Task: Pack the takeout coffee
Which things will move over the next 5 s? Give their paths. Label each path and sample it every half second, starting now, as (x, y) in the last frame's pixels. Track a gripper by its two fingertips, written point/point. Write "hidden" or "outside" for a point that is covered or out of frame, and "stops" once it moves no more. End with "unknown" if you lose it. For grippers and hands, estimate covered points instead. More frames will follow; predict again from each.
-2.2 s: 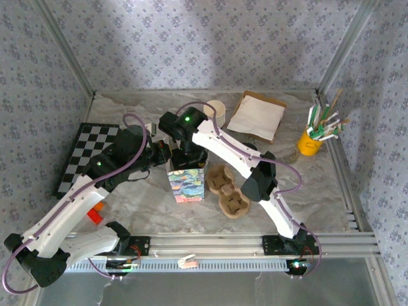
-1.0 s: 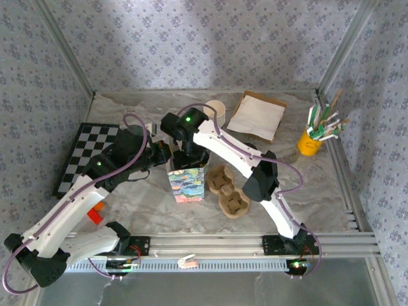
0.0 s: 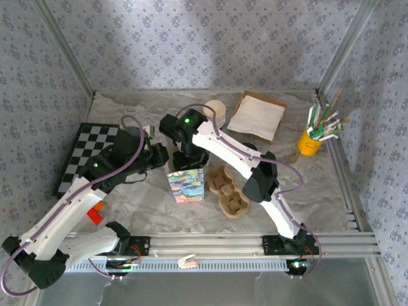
robot's right gripper: (185, 173)/(199, 168) (185, 174)/(198, 168) (187, 176)/(200, 170) (189, 178)/(202, 173) (188, 176)/(202, 171) (187, 173)/(201, 168) (185, 171)/(201, 165) (184, 169)/(201, 163) (181, 164)/(199, 158) (187, 163)/(199, 159) (191, 170)/(199, 167)

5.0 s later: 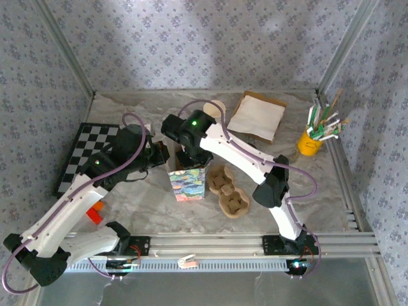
robot's left gripper: (166, 152)/(166, 152) (166, 152)/(166, 152) (166, 152)/(166, 152) (166, 152)/(166, 152) (166, 151)/(167, 151) (156, 151)/(167, 148) (143, 140)/(157, 137) (138, 133)/(153, 131) (142, 126)/(157, 124) stops
robot's right gripper: (191, 170)/(199, 167) (188, 166)/(195, 164) (189, 165)/(197, 162) (191, 163)/(201, 160) (193, 159)/(204, 156) (198, 151)/(211, 147) (233, 131)/(250, 131) (301, 120)/(316, 129) (306, 125)/(316, 130) (305, 127)/(312, 132) (304, 127)/(308, 129)

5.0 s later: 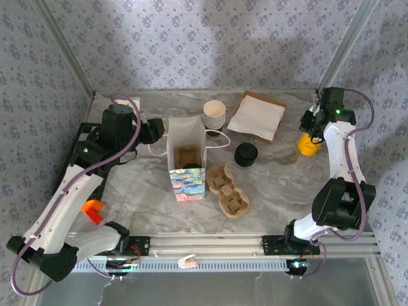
white wrapped straw: hidden hidden hidden hidden hidden (194, 134) (191, 144) (186, 160) hidden hidden hidden
robot's left gripper: (143, 125)/(159, 123) (143, 125)/(159, 123) (140, 125)/(156, 123) (133, 126)/(149, 124) (118, 132)/(135, 128) (117, 138)/(134, 133) (117, 138)/(134, 133) (125, 137)/(143, 133) (133, 127)/(151, 125) stops
robot's right gripper: (304, 127)/(308, 129) (304, 128)/(304, 129) (305, 119)/(305, 120) (298, 105)/(298, 105) (248, 104)/(248, 104) (214, 120)/(214, 120) (194, 132)/(203, 130) (227, 115)/(243, 116) (245, 130)/(262, 132) (240, 133)/(258, 127) (249, 131)/(258, 127)

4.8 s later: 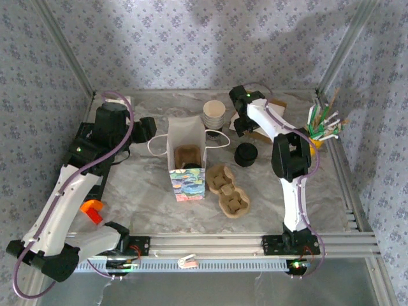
white paper napkin: (257, 117) (258, 116) (258, 113) (257, 96) (236, 94) (211, 100) (200, 99) (198, 93) (183, 99) (182, 124) (188, 138)
robot's left gripper: (132, 126)/(150, 122) (132, 126)/(150, 123) (133, 125)/(152, 122) (146, 119)/(167, 121) (181, 107)/(201, 122) (199, 105)/(215, 129) (188, 94)/(209, 115) (198, 96)/(205, 104) (188, 103)/(188, 103) (178, 125)/(178, 125) (190, 135)/(190, 135)
robot's right gripper: (245, 133)/(260, 126) (254, 129)/(256, 128) (258, 119)/(258, 119) (266, 103)/(267, 103) (244, 101)/(244, 101) (218, 110)/(218, 110) (205, 107)/(205, 107) (200, 106)/(201, 107) (206, 95)/(210, 97) (222, 102)/(228, 105) (225, 103)/(231, 106)

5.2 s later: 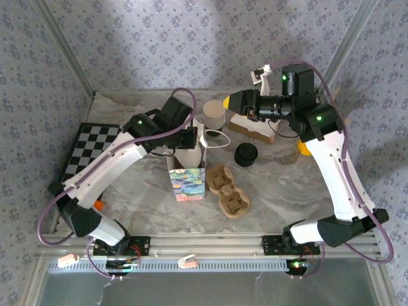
white paper napkin: (189, 143) (190, 145) (188, 146) (187, 147) stops
robot's left gripper: (192, 140)/(192, 140) (187, 139)/(197, 140) (186, 127)/(194, 127) (186, 142)/(191, 142) (190, 132)/(196, 132) (190, 141)/(195, 142) (178, 127)/(186, 126) (172, 128)/(181, 128) (170, 125)/(180, 124) (172, 125)/(182, 125) (172, 122)/(183, 122)
robot's right gripper: (224, 104)/(230, 107) (226, 103)/(232, 106) (225, 102)/(231, 106) (227, 103)/(233, 107) (241, 105)/(249, 110) (249, 115)/(259, 120) (252, 128)/(265, 128) (254, 135)/(264, 131) (251, 132)/(260, 128) (253, 128)/(256, 127) (256, 123)/(256, 123)

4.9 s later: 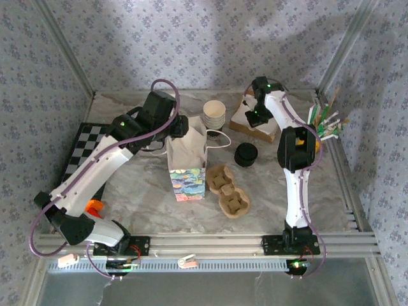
white paper napkin: (259, 113) (259, 100) (247, 97) (238, 107) (231, 113) (222, 121) (215, 128) (201, 131) (195, 136) (194, 143) (194, 144)
robot's left gripper: (172, 123)/(183, 123) (166, 117)/(180, 119) (188, 107)/(208, 125) (204, 96)/(220, 122) (197, 85)/(211, 115) (226, 101)/(230, 115) (225, 108)/(225, 108) (191, 102)/(191, 102) (186, 116)/(186, 116) (180, 125)/(185, 126) (171, 117)/(187, 118)
robot's right gripper: (254, 126)/(255, 126) (262, 101)/(262, 101) (246, 92)/(246, 92) (243, 97)/(243, 97) (244, 98)/(244, 98) (231, 106)/(231, 106) (227, 105)/(233, 101) (229, 112)/(239, 109) (231, 112)/(240, 110) (231, 110)/(240, 109) (232, 108)/(241, 107)

